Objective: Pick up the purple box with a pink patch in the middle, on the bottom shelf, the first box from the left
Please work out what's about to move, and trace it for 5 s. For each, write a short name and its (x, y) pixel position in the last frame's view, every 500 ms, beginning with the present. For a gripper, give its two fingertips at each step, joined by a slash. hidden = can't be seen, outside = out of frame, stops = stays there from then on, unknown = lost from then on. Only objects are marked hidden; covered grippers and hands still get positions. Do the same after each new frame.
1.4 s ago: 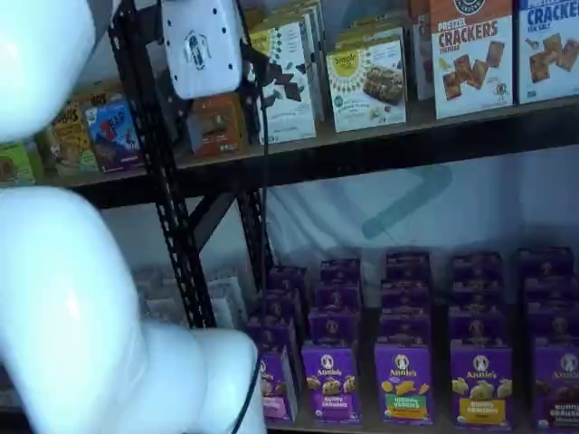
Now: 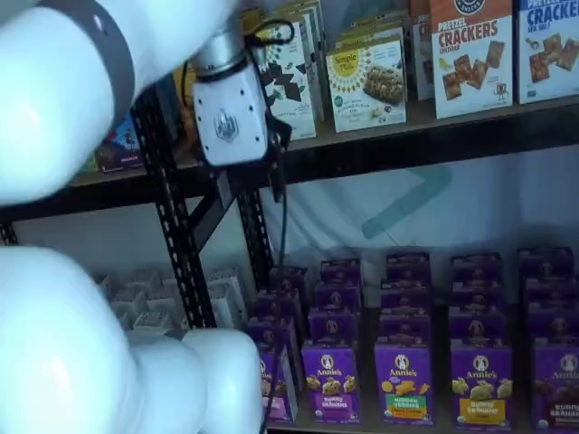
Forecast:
gripper: (228, 199)/(276, 193) (242, 244)/(288, 240) (246, 282)/(290, 282) (252, 309)/(294, 311) (257, 332)/(297, 333) (257, 350)/(296, 352) (261, 361)/(298, 362) (266, 363)/(302, 364) (265, 365)/(299, 366) (264, 362)/(296, 363) (269, 356)/(300, 356)

